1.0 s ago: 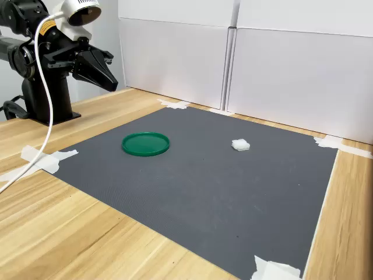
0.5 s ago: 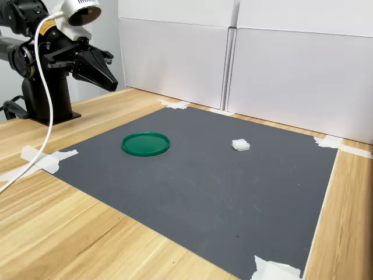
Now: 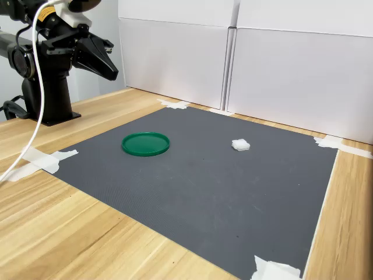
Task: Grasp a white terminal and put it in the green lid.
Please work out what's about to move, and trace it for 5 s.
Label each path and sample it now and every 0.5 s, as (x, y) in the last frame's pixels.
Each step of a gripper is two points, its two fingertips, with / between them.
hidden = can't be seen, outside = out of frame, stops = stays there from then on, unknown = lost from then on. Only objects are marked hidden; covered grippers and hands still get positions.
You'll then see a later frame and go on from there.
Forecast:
white terminal block: (241, 145) (241, 145) (241, 145) (241, 145) (241, 145) (241, 145) (241, 145) (241, 145) (241, 145) (240, 145) (227, 118)
gripper: (114, 78)/(114, 78) (130, 63)/(130, 63) (184, 55)/(184, 55) (218, 85)/(218, 85) (229, 87)/(229, 87) (231, 88)/(253, 88) (219, 108)/(242, 116) (220, 129)/(244, 141) (228, 134)/(252, 148) (227, 141)/(245, 153) (234, 138)/(243, 143)

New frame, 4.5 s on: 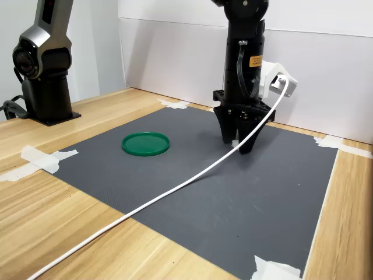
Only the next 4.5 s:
white terminal block: (240, 145) (227, 118) (214, 92) (168, 95) (153, 106) (146, 117) (145, 128) (145, 141) stops
gripper: (227, 141)/(245, 153) (234, 138)/(243, 143) (228, 89)/(237, 90) (165, 97)/(170, 99) (141, 108)/(144, 112) (139, 120)/(143, 125) (139, 127)/(143, 132) (143, 122)/(148, 130) (169, 61)/(168, 61) outside

